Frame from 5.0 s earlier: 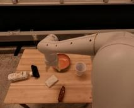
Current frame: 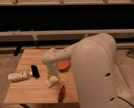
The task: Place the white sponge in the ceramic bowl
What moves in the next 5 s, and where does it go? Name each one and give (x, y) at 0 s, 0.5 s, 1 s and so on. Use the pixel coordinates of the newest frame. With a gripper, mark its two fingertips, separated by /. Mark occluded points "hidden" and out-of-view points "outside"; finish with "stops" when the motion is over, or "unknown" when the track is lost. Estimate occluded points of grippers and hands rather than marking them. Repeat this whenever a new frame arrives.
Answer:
white sponge: (52, 81) (52, 80) (53, 79) (54, 78) (55, 77) (56, 76) (57, 75) (58, 74) (59, 73) (60, 72) (61, 70)
robot's right gripper: (49, 79)/(60, 79) (49, 80)/(61, 80) (50, 80)/(61, 81) (49, 79)/(61, 80) (47, 79)/(59, 80) (47, 80)/(58, 80) (50, 80)/(57, 81) (52, 78)/(55, 78) (54, 74)/(57, 74) (58, 70)/(61, 70) (59, 69)/(62, 69)

